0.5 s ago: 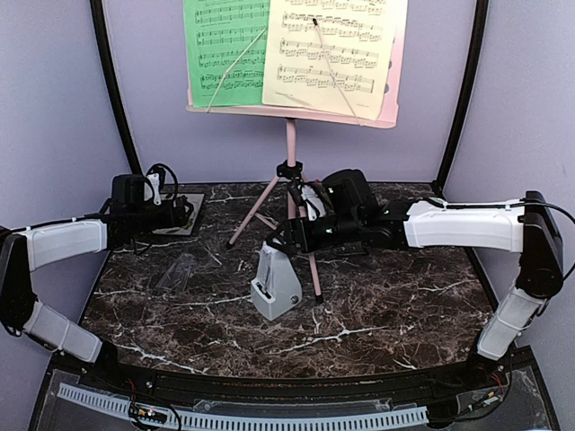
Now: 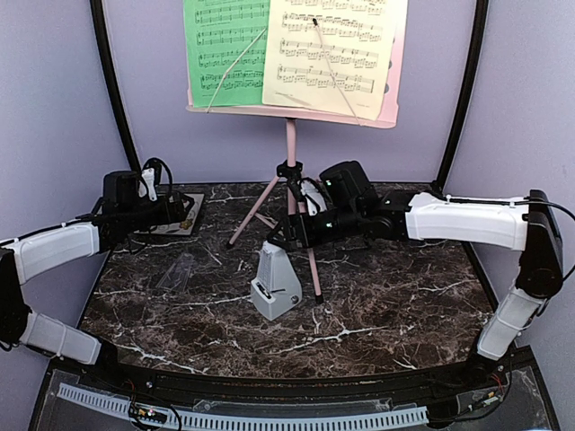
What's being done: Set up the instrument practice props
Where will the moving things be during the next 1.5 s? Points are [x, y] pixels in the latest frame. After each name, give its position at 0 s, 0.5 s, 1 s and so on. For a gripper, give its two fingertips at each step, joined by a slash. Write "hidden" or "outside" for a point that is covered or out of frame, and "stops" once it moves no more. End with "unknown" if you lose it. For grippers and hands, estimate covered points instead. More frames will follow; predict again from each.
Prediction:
metronome pendulum rod: [276, 291] [269, 280] [272, 286] [275, 290]
robot's left gripper: [169, 206]/[193, 202] [167, 210]/[194, 206] [167, 190]/[194, 183] [159, 214]/[187, 204]
robot's right gripper: [269, 239]/[293, 234] [265, 216]/[294, 212] [320, 208]/[348, 207] [396, 202]/[422, 213]

